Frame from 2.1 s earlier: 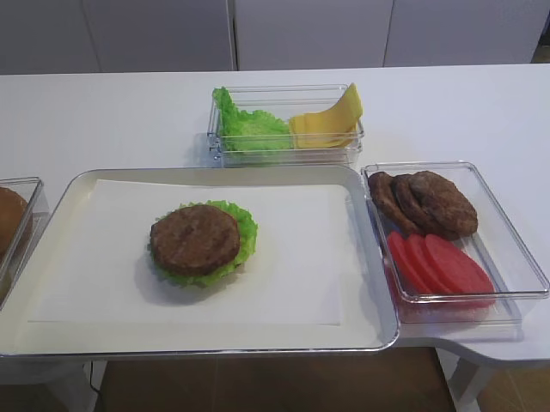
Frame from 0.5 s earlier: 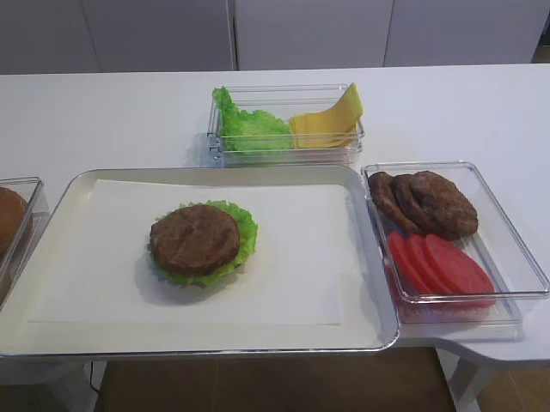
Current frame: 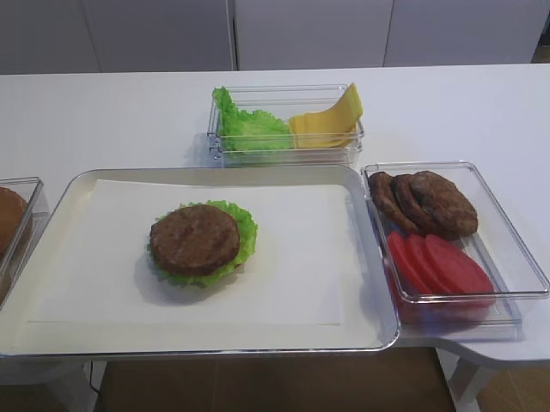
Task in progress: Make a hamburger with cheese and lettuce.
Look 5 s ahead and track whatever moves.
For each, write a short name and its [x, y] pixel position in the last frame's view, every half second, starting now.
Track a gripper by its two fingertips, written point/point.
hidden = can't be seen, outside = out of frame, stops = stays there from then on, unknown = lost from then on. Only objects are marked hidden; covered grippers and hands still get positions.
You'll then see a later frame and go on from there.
yellow cheese slice: [334, 119] [334, 119] [334, 119] [334, 119] [334, 119] [334, 119] [334, 119] [340, 113] [351, 102] [335, 113] [314, 127]
robot's right gripper: outside [548, 119]/outside [410, 68]/[435, 74] [363, 70]/[381, 76] [351, 81]/[367, 87] [350, 85]/[359, 88] [350, 88]/[355, 90] [351, 90]/[352, 90] [352, 69]/[353, 69] [359, 9]/[360, 9] [322, 31]/[323, 32]

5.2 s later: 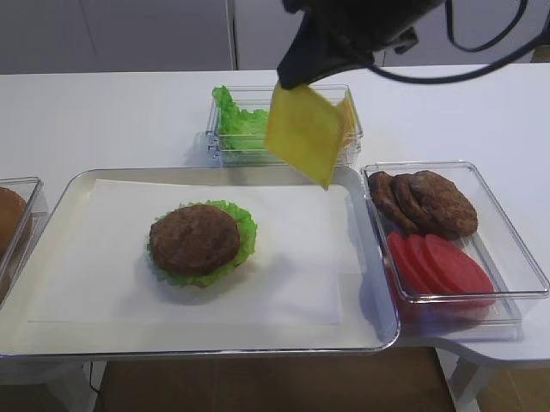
yellow cheese slice: [305, 133] [196, 183] [157, 220] [169, 231] [181, 240] [190, 236] stops
robot's right gripper: [287, 76]/[288, 76] [168, 124]/[169, 124] [131, 164]/[132, 164] [147, 183]/[147, 183] [170, 184]/[171, 184] [184, 183]/[185, 182] [184, 180]/[185, 179] [186, 190]/[187, 190] [184, 187]/[187, 185] [175, 189]/[195, 178] [196, 181]/[227, 163]

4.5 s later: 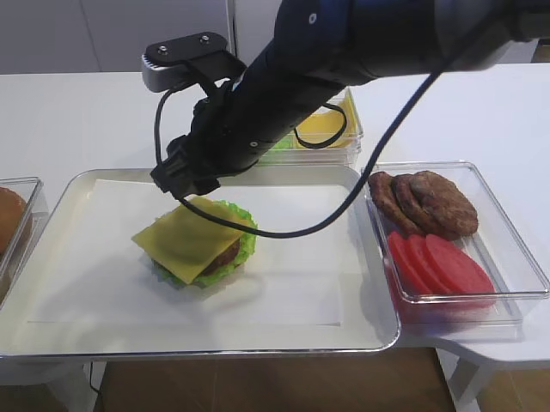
robot's right gripper: [174, 190]/[195, 177] [199, 180]/[231, 162] [299, 136]/[327, 120] [441, 107]/[474, 100] outside outside outside stops

